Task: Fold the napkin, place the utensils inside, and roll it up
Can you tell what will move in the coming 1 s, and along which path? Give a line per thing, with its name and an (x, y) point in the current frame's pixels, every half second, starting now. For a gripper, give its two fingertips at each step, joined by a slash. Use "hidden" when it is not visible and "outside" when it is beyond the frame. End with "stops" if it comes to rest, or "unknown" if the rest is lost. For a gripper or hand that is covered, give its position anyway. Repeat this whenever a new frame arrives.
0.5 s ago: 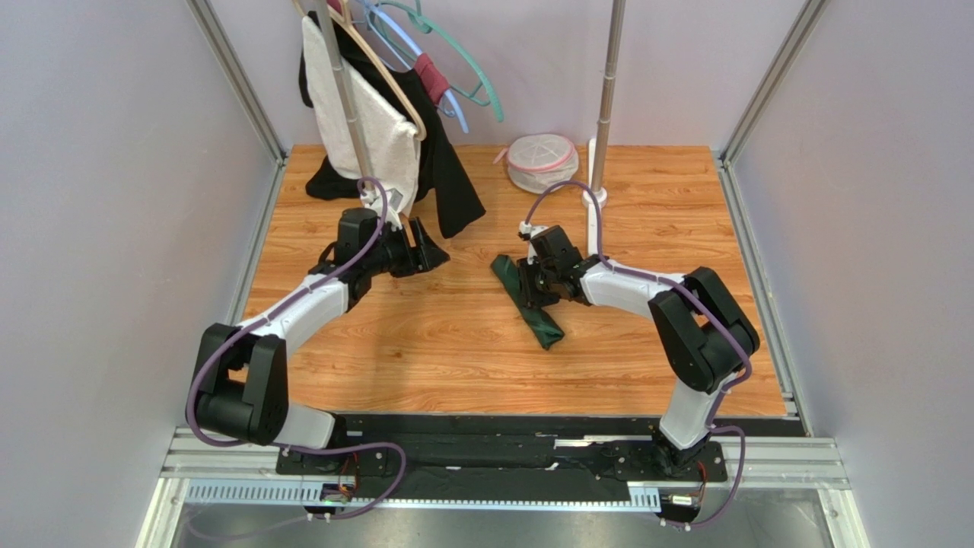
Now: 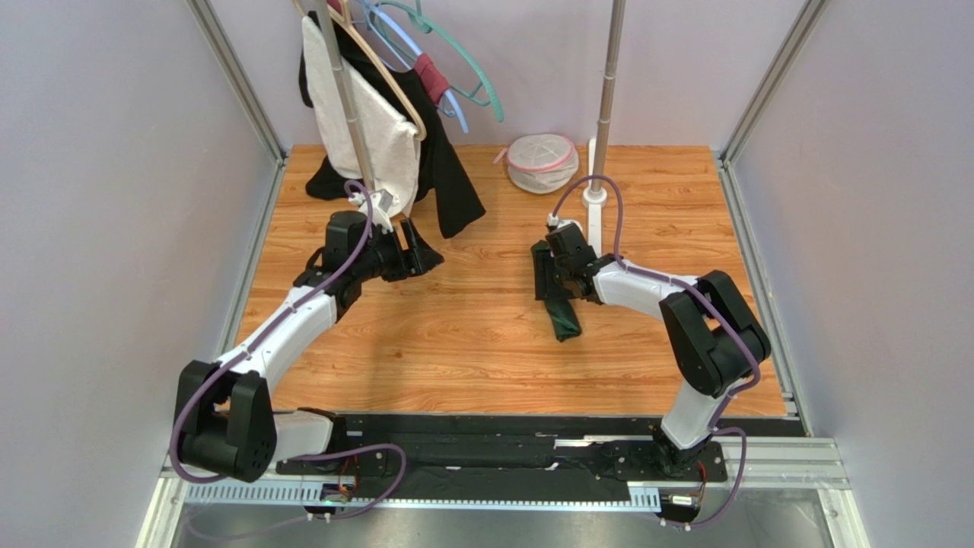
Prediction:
left gripper: (443, 259)/(408, 219) (416, 262)/(377, 225) (358, 253)/(314, 224)
right gripper: (540, 297)/(536, 254) (555, 297)/(554, 248) (639, 263)/(662, 213)

